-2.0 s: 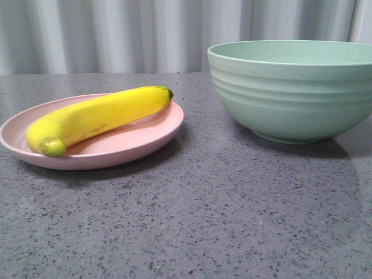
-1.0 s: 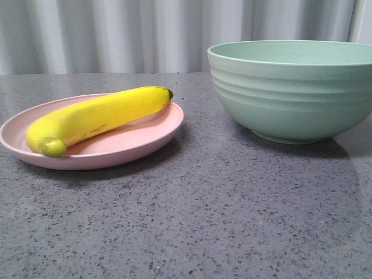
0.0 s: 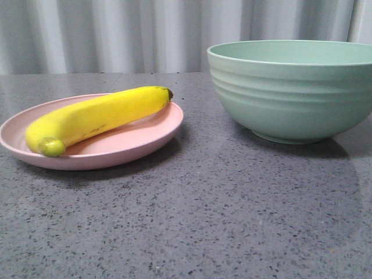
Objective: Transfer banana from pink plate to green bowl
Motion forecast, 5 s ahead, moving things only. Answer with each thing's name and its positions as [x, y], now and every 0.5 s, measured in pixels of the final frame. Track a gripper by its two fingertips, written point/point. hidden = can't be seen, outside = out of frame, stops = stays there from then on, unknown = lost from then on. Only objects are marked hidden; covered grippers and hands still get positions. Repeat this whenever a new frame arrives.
yellow banana: [98, 117] [98, 117] [98, 117] [98, 117] [98, 117] [98, 117] [98, 117] [98, 117] [98, 117] [106, 104] [114, 92]
left gripper: outside outside outside outside outside outside outside outside [81, 74]/[31, 83] [87, 82]/[44, 86] [93, 90]/[57, 89]

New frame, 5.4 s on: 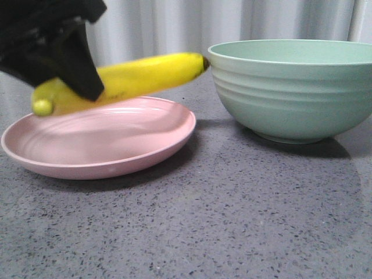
yellow banana: [120, 82] [132, 46] [144, 10] [146, 1] [140, 1] [135, 2] [130, 3] [127, 6] [146, 4] hidden [291, 6]
left gripper: [98, 96]/[67, 92] [104, 57]/[80, 52] [110, 18]/[93, 12] [112, 3]/[98, 1] [106, 1]/[93, 0] [96, 4]/[82, 1] [85, 9]/[69, 2] [87, 10]/[69, 3] [82, 3]/[67, 0] outside outside
right gripper: outside outside outside outside [206, 6]/[214, 0] [198, 11]/[207, 4] [188, 17]/[199, 10] [185, 22]/[195, 15] [201, 17]/[209, 10] outside [325, 20]/[331, 13]

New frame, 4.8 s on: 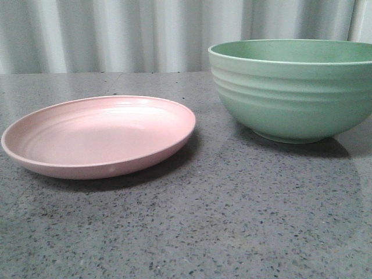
yellow banana: hidden [295, 12] [302, 42] [301, 73] stops
right gripper: outside [332, 27]/[338, 20] [339, 39]/[357, 29] [337, 31]/[369, 18] outside outside outside outside outside outside outside

